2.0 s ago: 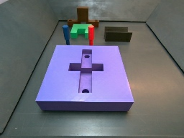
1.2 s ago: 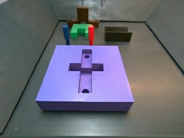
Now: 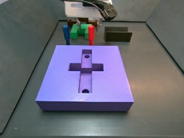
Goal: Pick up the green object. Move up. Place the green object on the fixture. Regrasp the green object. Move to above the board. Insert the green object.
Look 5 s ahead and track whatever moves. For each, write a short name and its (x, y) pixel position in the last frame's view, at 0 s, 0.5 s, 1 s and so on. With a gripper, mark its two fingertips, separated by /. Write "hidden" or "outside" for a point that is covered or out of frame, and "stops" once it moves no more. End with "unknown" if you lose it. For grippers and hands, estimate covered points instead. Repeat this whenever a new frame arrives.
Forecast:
green U-shaped block: (81, 31) (81, 31) (82, 31) (82, 31) (81, 31) (82, 29) (82, 21) (94, 8) (101, 0) (106, 2) (110, 6)
gripper: (97, 31)/(80, 31) (97, 36)/(81, 35) (93, 37)/(85, 36) (92, 36)/(85, 36) (92, 37)/(84, 37) (92, 34)/(85, 33) (94, 26)/(86, 26) (105, 13)/(97, 13) outside outside outside

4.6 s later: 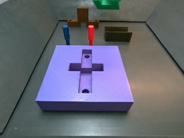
green U-shaped block: (106, 3) (111, 6) (115, 9) (116, 17) (117, 24) (118, 26) (119, 26) (120, 27) (119, 28) stops
gripper: outside outside/(114, 0) (129, 5)/(119, 6) (130, 16)/(121, 17) (130, 23)/(122, 24) (131, 26)/(123, 26) (133, 25)/(125, 25) (133, 26)/(124, 26) (133, 26)/(124, 26) (139, 25)/(120, 26) (141, 24)/(122, 24)

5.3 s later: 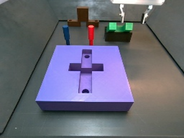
green U-shaped block: (119, 29) (119, 29) (119, 29) (119, 29) (119, 29) (119, 29) (120, 29) (121, 29) (121, 29) (122, 29) (124, 19)
gripper: (142, 23)/(123, 23) (143, 22)/(124, 22) (142, 21)/(124, 21) (141, 20)/(122, 21) (139, 22)/(120, 23) (137, 26)/(119, 26) (138, 28)/(120, 27) (133, 28)/(125, 28) (134, 27)/(125, 27) (134, 28)/(125, 28) (137, 22)/(128, 21)

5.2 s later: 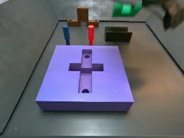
green U-shaped block: (126, 9) hidden hidden hidden hidden hidden (70, 1) (70, 8) (70, 15) (74, 27) (79, 35)
gripper: (141, 8)/(131, 7) outside outside outside outside outside outside outside (95, 2)/(78, 1) (98, 16)/(82, 15) (111, 31)/(96, 31)

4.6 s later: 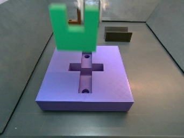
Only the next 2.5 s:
green U-shaped block: (75, 29) (80, 37) (86, 45) (87, 52) (83, 55) (83, 56)
gripper: (100, 21)/(84, 21) (114, 32)/(99, 32) (116, 37)/(101, 37) (108, 45)/(94, 46) (103, 47)/(89, 48) (103, 51)/(90, 52)

